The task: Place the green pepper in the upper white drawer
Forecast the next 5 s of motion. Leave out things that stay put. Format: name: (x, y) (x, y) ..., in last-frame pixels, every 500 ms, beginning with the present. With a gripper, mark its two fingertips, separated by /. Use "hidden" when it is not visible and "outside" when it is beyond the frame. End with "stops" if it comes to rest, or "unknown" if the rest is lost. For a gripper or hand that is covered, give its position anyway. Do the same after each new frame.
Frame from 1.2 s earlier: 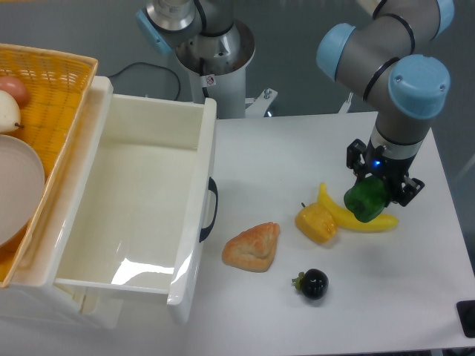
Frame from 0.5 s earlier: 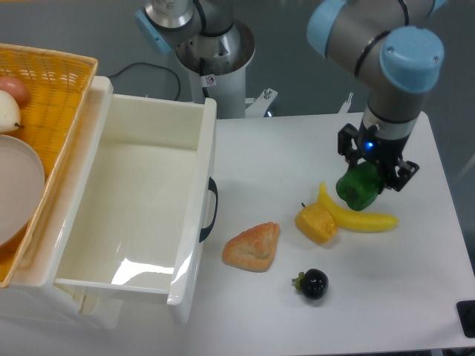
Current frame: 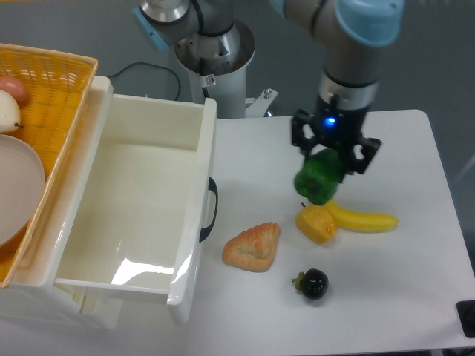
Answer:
green bell pepper: (320, 177) (253, 161) (180, 159) (151, 164) (141, 175) (136, 184) (132, 190) (139, 207) (148, 225) (158, 227) (160, 227)
gripper: (335, 178)/(314, 169) (272, 159)/(251, 151) (189, 160)/(169, 150) (164, 165)/(145, 153) (160, 177)/(142, 165) (150, 187)/(133, 175) (146, 195)/(127, 181) (152, 200)/(125, 179) (151, 207)/(122, 184) (152, 203)/(120, 178) (184, 202)/(144, 176)

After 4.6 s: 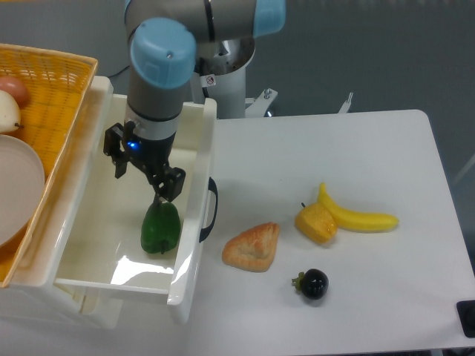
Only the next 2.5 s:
gripper: (156, 201)/(122, 176) (197, 201)/(154, 176) (263, 197)/(214, 177) (333, 187)/(286, 170) (369, 181)/(329, 162) (392, 190)/(356, 168)

